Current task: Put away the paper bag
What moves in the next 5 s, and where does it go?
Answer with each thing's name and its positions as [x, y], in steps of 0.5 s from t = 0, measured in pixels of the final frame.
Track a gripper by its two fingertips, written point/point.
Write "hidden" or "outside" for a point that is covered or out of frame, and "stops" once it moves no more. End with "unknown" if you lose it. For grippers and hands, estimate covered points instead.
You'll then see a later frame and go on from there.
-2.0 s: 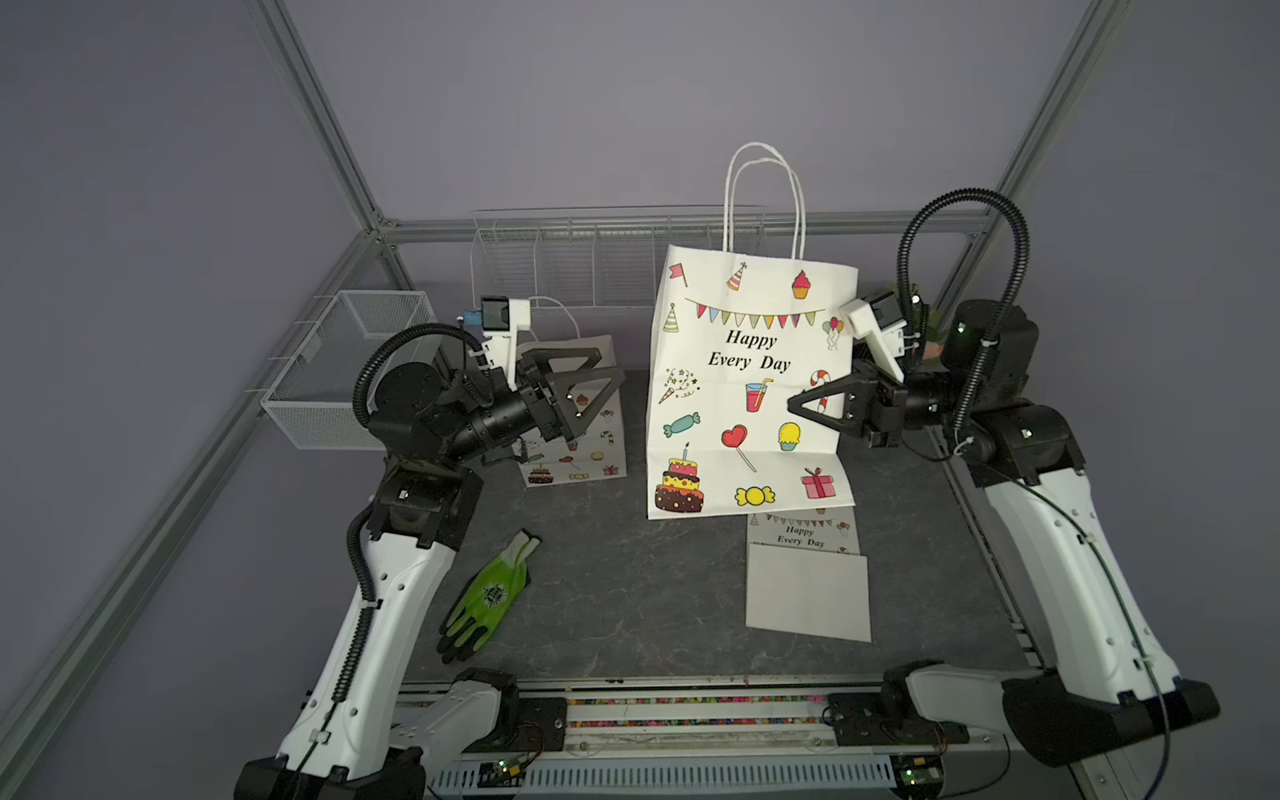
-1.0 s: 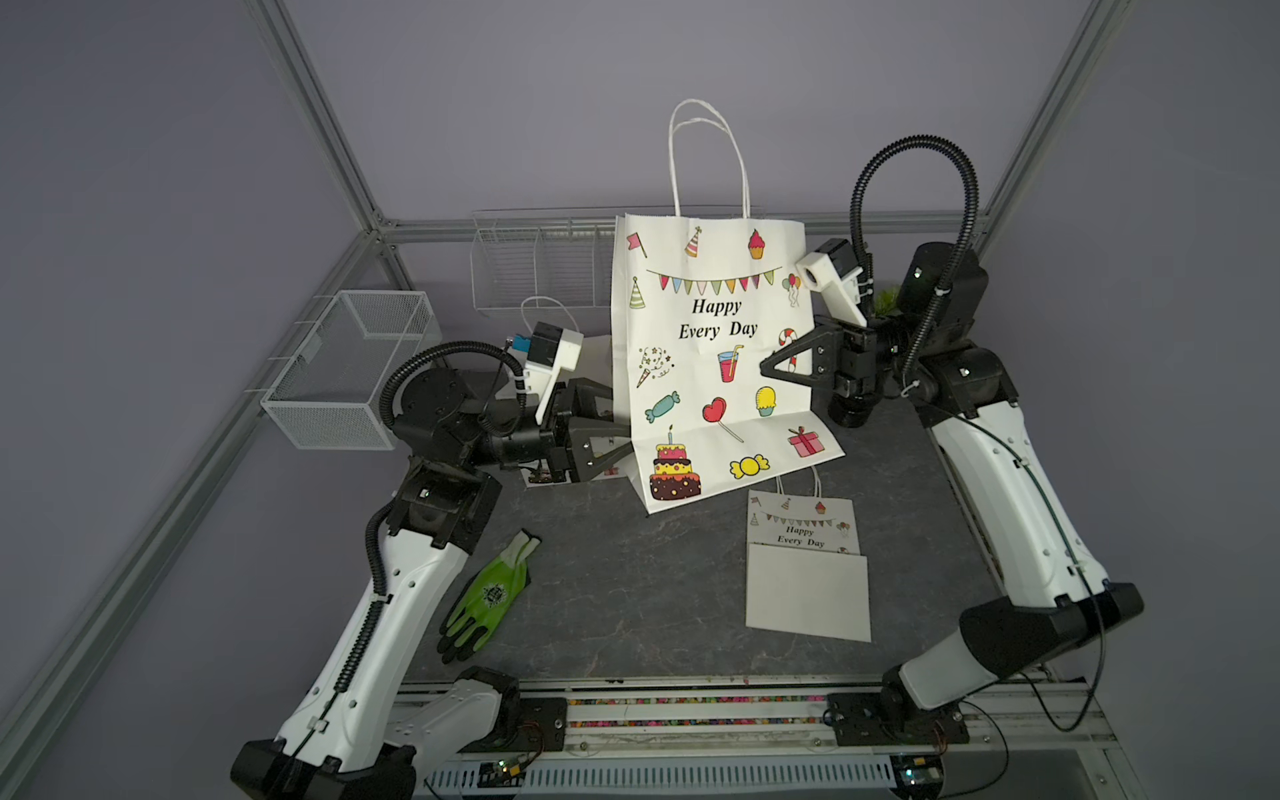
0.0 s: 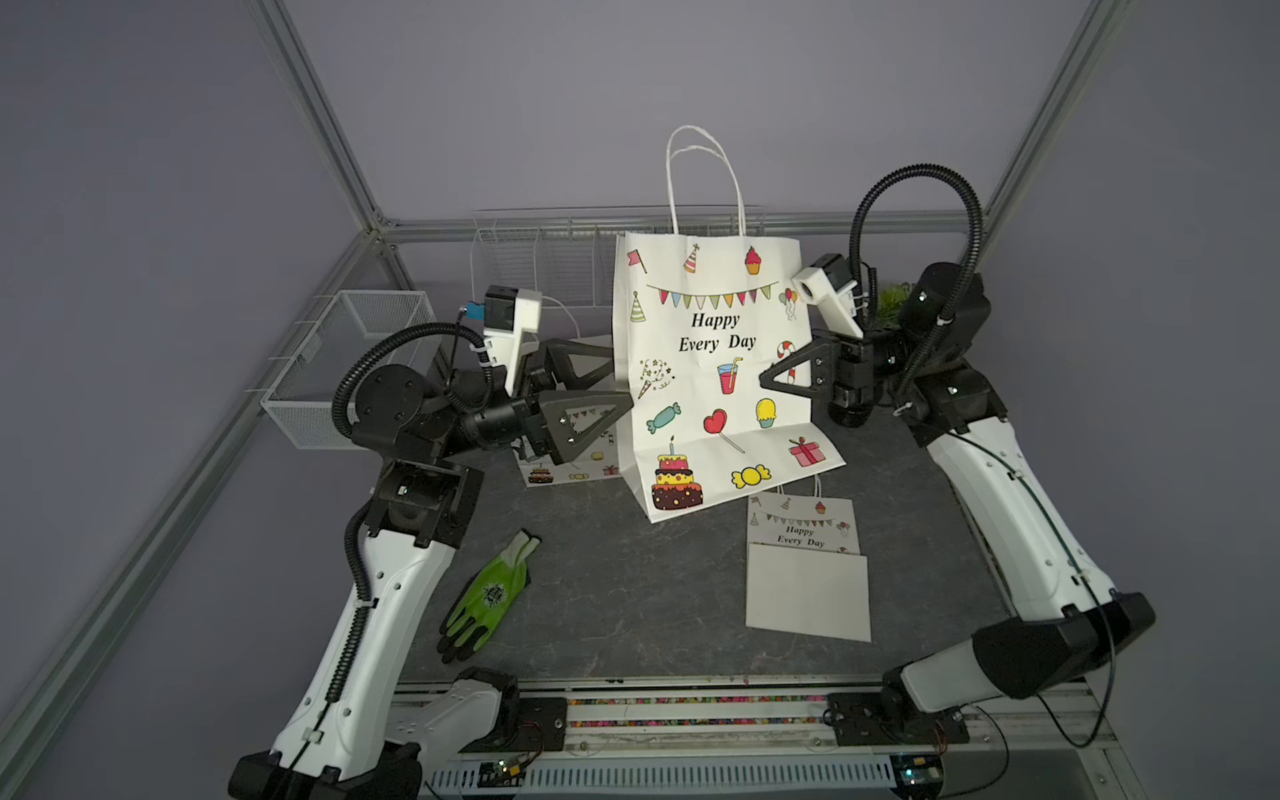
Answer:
robot's left gripper: [622, 358]/[628, 402] [641, 375]/[647, 405] [649, 392]/[652, 399] [654, 401]/[654, 401] [657, 405]/[657, 405] [653, 401]/[658, 421] [636, 423]/[643, 469] [653, 424]/[665, 454] [654, 408]/[663, 439] [657, 408]/[663, 440] [659, 413]/[665, 451]
robot's right gripper: [759, 382]/[758, 382] [754, 369]/[753, 369] [741, 388]/[740, 388] [747, 408]/[744, 400] [756, 432]/[751, 424] [758, 424]/[757, 423] [772, 412]/[772, 411] [773, 407]/[773, 407] [766, 420]/[766, 419] stops

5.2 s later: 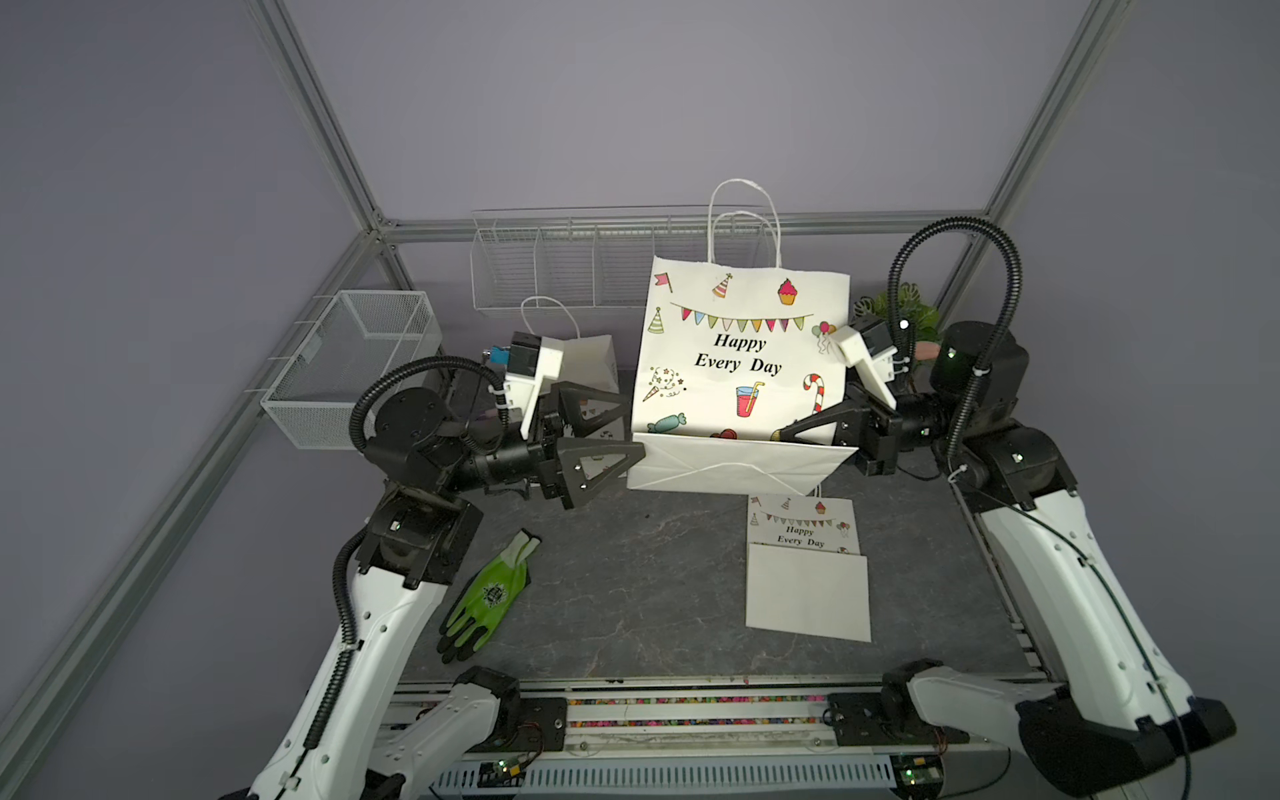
white Happy Every Day paper bag: [740, 376] [741, 380] [733, 372] [721, 362] [717, 362] [723, 358] [729, 362] [736, 379] stops
robot's left gripper: [633, 404]/[642, 450] [619, 362]/[632, 396] [652, 402]/[660, 424] [661, 427]/[661, 428] [654, 420]/[654, 420] [657, 406]/[657, 406] [661, 417]/[661, 417] [636, 400]/[642, 418] [635, 403]/[647, 424] [652, 399]/[667, 416] [668, 398]/[670, 412]
robot's right gripper: [779, 437]/[778, 436] [784, 447]/[783, 446] [776, 429]/[776, 428] [771, 419]/[766, 414] [810, 453]/[782, 415] [791, 448]/[768, 410] [770, 419]/[765, 406] [767, 415]/[766, 415] [778, 403]/[778, 403] [771, 395]/[771, 394] [768, 399]/[767, 398]

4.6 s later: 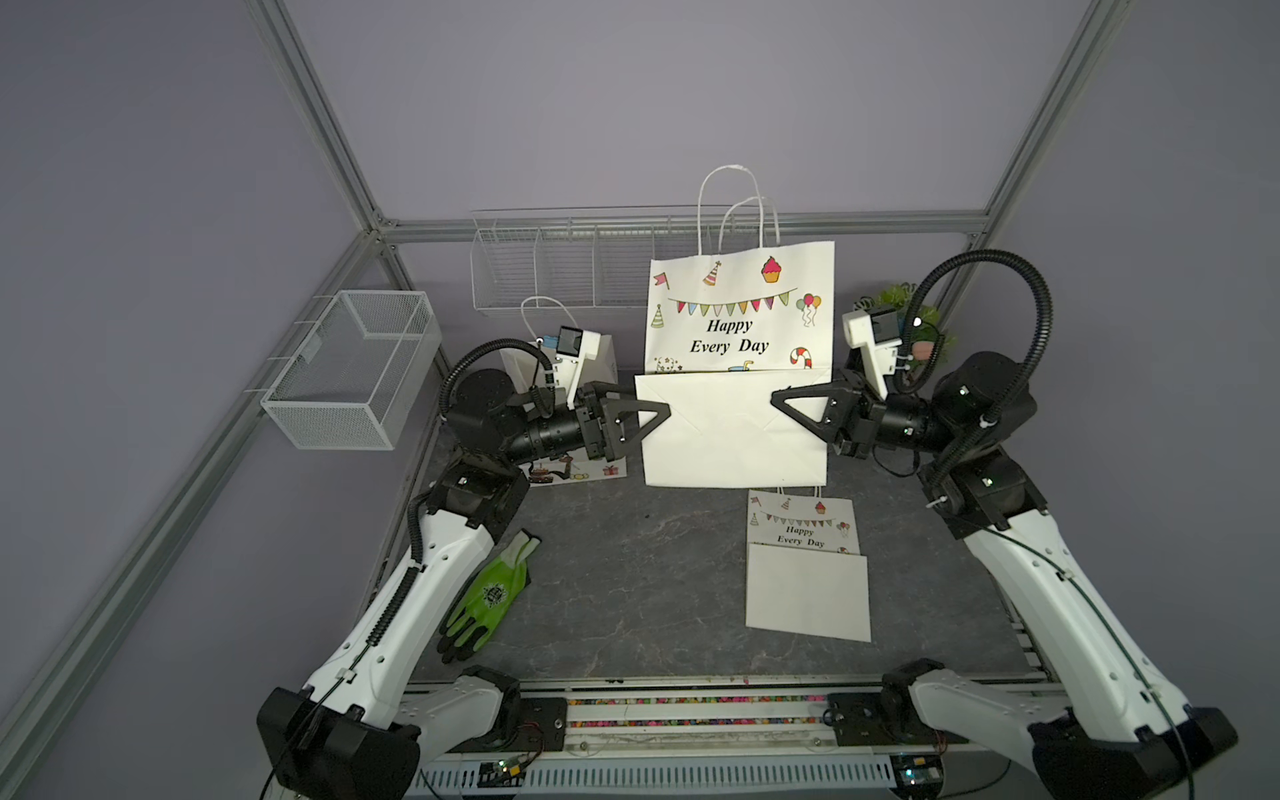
white Happy Every Day paper bag: [738, 366] [735, 373] [732, 379] [731, 388] [734, 412] [741, 458] [735, 503] [705, 528] [683, 542] stops
robot's left gripper: [652, 396]/[667, 412] [670, 401]/[671, 414] [670, 413]/[670, 413] [672, 418]/[672, 419] [675, 429]/[675, 430] [644, 430]/[671, 443] [595, 418]/[632, 428] [590, 422]/[628, 429] [578, 418]/[616, 420] [567, 416]/[607, 415] [502, 404]/[555, 395]
robot's right gripper: [771, 398]/[770, 397] [768, 399]/[767, 399] [766, 404]/[766, 402] [765, 422]/[761, 409] [761, 432]/[761, 431] [763, 477]/[764, 477] [754, 511]/[754, 512] [716, 533]/[717, 534] [696, 548]/[706, 550] [709, 538]/[744, 541] [722, 502]/[765, 491]

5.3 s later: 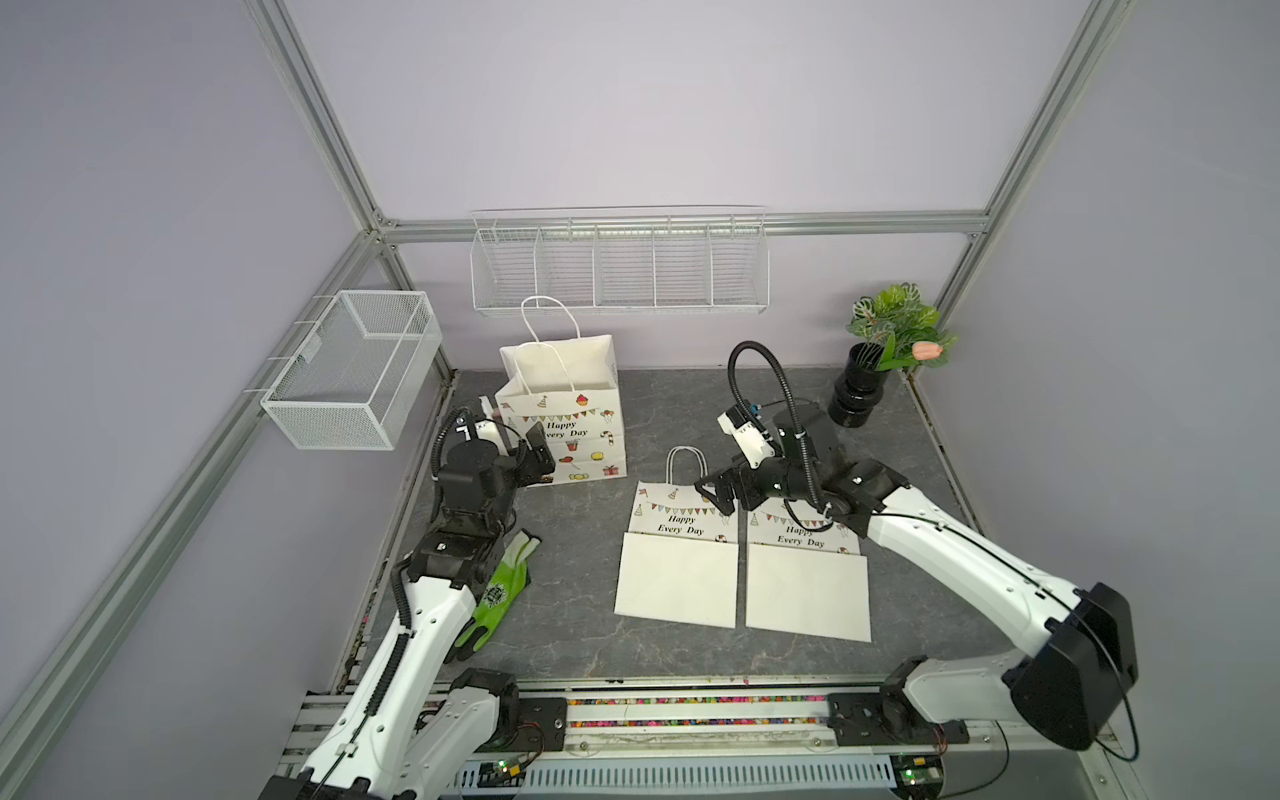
white Happy Every Day paper bag: [564, 408] [564, 408] [562, 408] [560, 408] [596, 402] [683, 397] [727, 428] [718, 431] [715, 433] stops
robot's left gripper: [487, 437]/[540, 425] [454, 465]/[499, 438] [467, 462]/[509, 436] [469, 460]/[511, 435] [477, 420]/[520, 398] [556, 383]/[582, 378] [631, 414]/[646, 426] [643, 425]/[654, 432] [654, 436]/[657, 439] [653, 428]/[653, 428] [651, 414]/[651, 414]
robot's right gripper: [698, 484]/[734, 464] [640, 422]/[671, 401] [596, 409]/[617, 393] [600, 408]/[601, 407] [619, 381]/[620, 380] [750, 383]/[751, 382] [780, 403]/[781, 403] [776, 395]/[776, 394] [768, 387]/[769, 387] [759, 412]/[769, 404] [759, 442]/[764, 432]

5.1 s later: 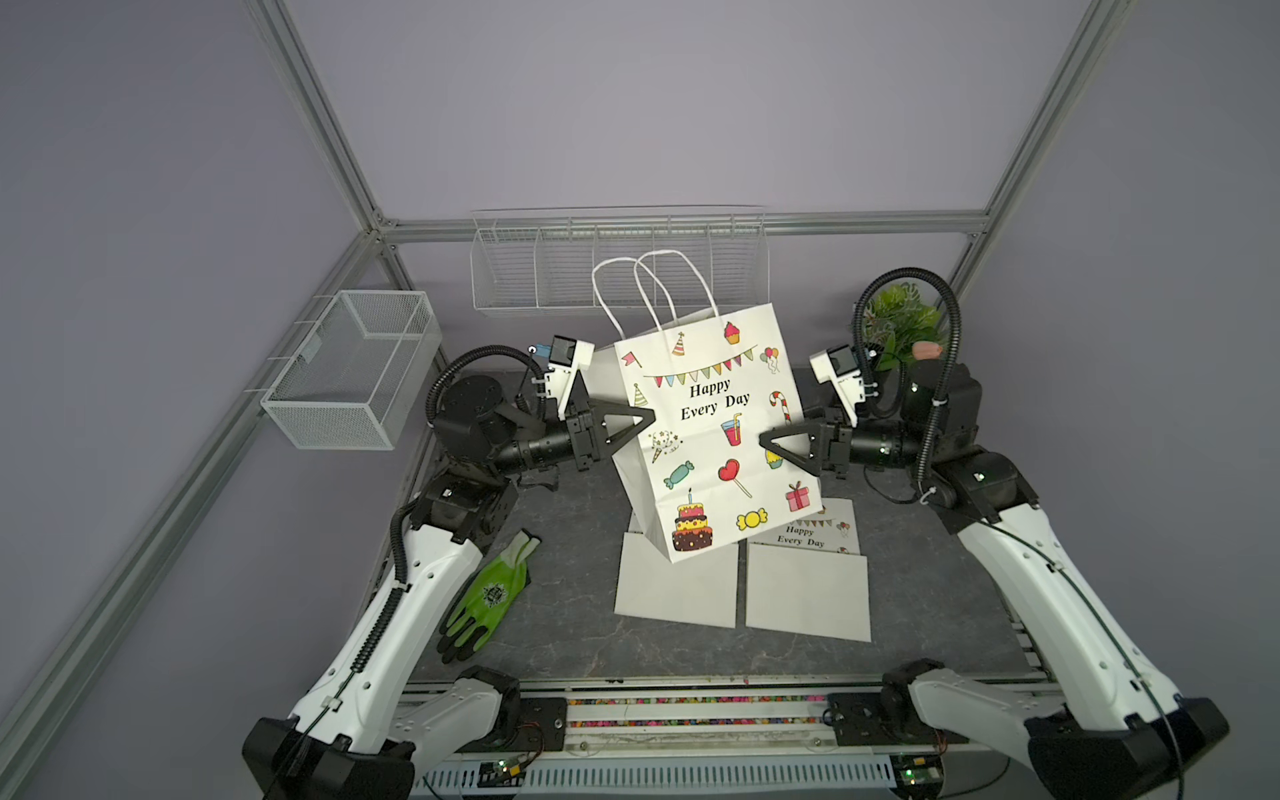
white Happy Every Day paper bag: [706, 426] [710, 442] [715, 448] [724, 445] [727, 426] [726, 399] [713, 397] [708, 398] [712, 400] [718, 408] [710, 416]
robot's left gripper: [652, 416]/[652, 416] [652, 431]/[652, 431] [650, 440]/[650, 440] [633, 427]/[643, 438] [556, 399]/[579, 408] [607, 412]/[617, 428] [624, 425]/[626, 430] [629, 428]/[629, 428] [634, 433]/[634, 433] [638, 438]/[638, 438] [633, 415]/[639, 432]
robot's right gripper: [759, 440]/[762, 430] [757, 440]/[755, 435] [767, 440]/[765, 435] [768, 439]/[767, 439] [789, 398]/[788, 397] [790, 374]/[789, 374] [778, 375]/[777, 375] [759, 383]/[757, 382] [758, 373]/[749, 364] [753, 360]/[749, 356] [747, 370]/[746, 369]

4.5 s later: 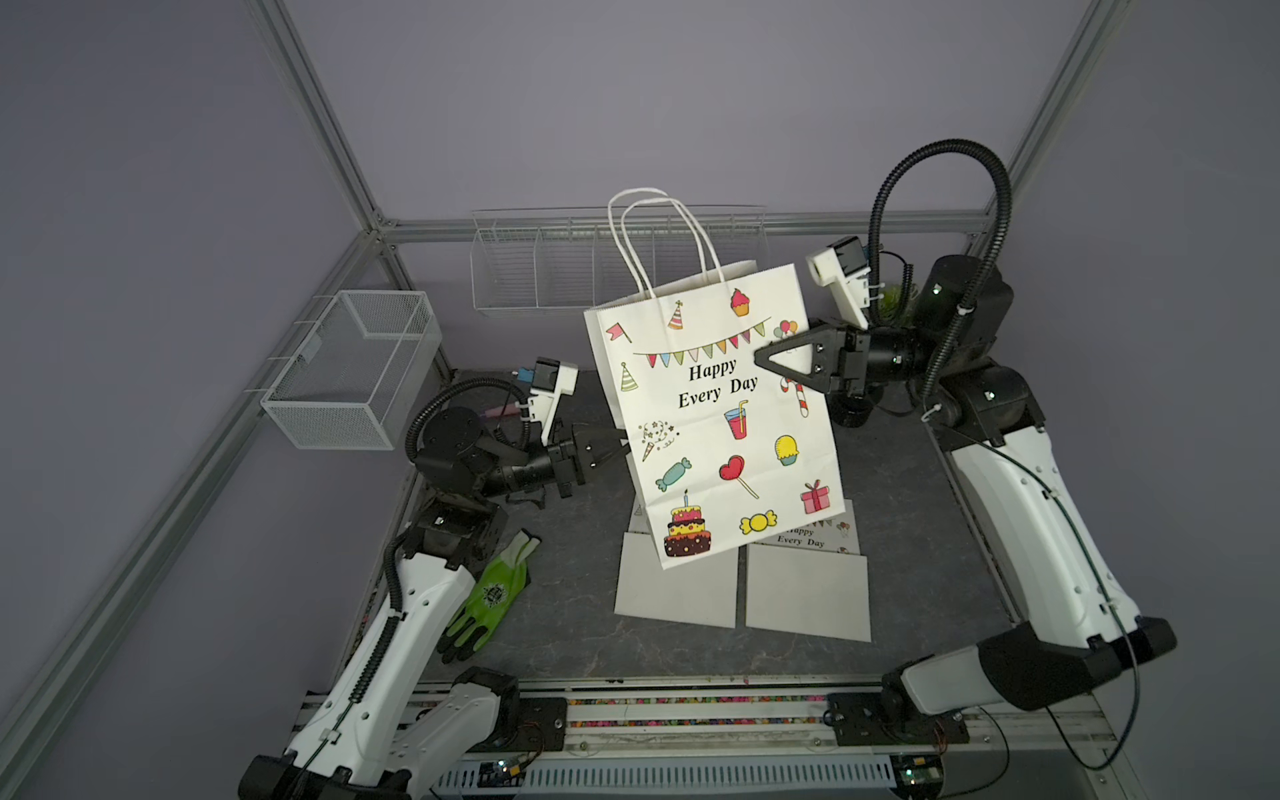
white Happy Every Day paper bag: [718, 408] [710, 416] [705, 420] [707, 410] [709, 408] [709, 423] [706, 439] [704, 450] [692, 450] [678, 453] [679, 456]
robot's left gripper: [638, 438]/[638, 438] [633, 415]/[639, 432] [626, 399]/[629, 406] [623, 408]/[635, 434] [629, 428]/[636, 444] [629, 431]/[633, 438] [616, 416]/[630, 455] [610, 419]/[618, 476] [616, 408]/[624, 454] [619, 405]/[626, 447] [622, 418]/[626, 437]
robot's right gripper: [753, 360]/[749, 356] [747, 370]/[746, 369] [754, 377]/[754, 376] [757, 362]/[756, 361] [763, 353]/[762, 353] [757, 376]/[755, 375] [758, 391]/[757, 390] [755, 392]/[755, 392] [733, 411]/[733, 411] [705, 423]/[705, 422] [713, 419]/[713, 418]

